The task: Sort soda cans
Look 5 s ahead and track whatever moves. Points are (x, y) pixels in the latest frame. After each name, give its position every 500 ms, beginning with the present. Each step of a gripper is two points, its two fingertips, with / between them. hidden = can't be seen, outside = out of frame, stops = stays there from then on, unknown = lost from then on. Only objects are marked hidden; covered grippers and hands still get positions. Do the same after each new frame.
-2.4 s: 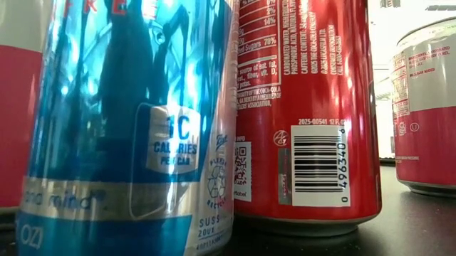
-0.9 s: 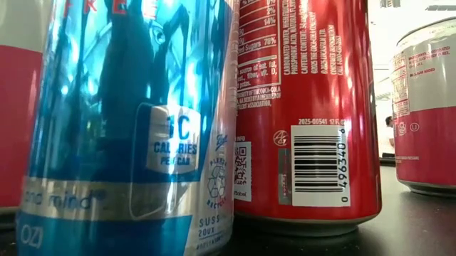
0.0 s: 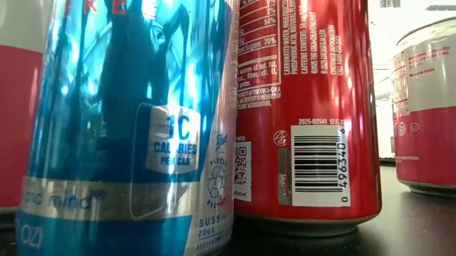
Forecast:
robot's right gripper: outside outside outside outside outside outside outside outside outside outside (416, 16)/(415, 29)

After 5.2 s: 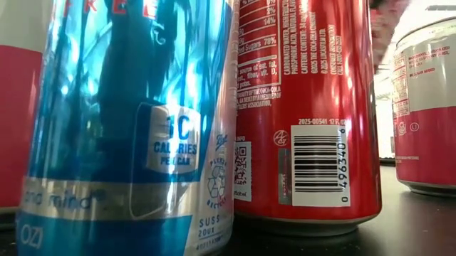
robot's left gripper: (194, 39)/(195, 37) (197, 47)/(197, 46) (182, 53)/(182, 51) (159, 38)/(158, 36) (143, 34)/(142, 32) stops
robot's right gripper: (361, 11)/(366, 24) (291, 64)/(304, 70) (297, 113)/(311, 111) (297, 119)/(312, 117) (288, 119)/(307, 118) (293, 120)/(311, 117) (294, 114)/(312, 111) (287, 56)/(309, 65) (293, 30)/(316, 49) (304, 9)/(329, 34) outside/(335, 27)

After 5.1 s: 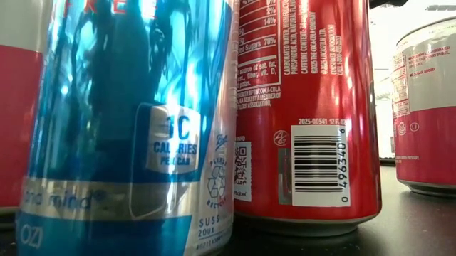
robot's left gripper: (144, 35)/(143, 29) (149, 41)/(145, 13) (151, 41)/(148, 15) (152, 43)/(149, 17) (152, 44)/(149, 15) (154, 38)/(152, 1) (153, 19)/outside outside outside (91, 53)/outside (100, 77)/outside
robot's right gripper: outside/(335, 26) outside/(336, 27) outside/(336, 27) (310, 3)/(336, 30) (310, 3)/(339, 31) (316, 3)/(342, 32) outside/(372, 28) outside/(388, 23) outside/(396, 23) stops

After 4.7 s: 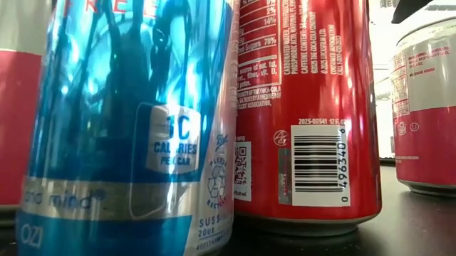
pink and white sparkling water can: (19, 109) (24, 108) (32, 106) (35, 103) (31, 73) hidden hidden hidden hidden hidden hidden
robot's left gripper: (99, 73)/outside (114, 78)/outside (137, 68)/outside (125, 74)/outside (100, 42)/outside (129, 14)/outside (153, 65)/(158, 55) (141, 112)/(150, 106) (134, 122)/(145, 118) (132, 125)/(144, 121) (132, 125)/(145, 121)
robot's right gripper: outside/(396, 23) outside/(396, 23) outside/(395, 23) outside/(396, 25) outside/(396, 24) outside/(387, 24) stops

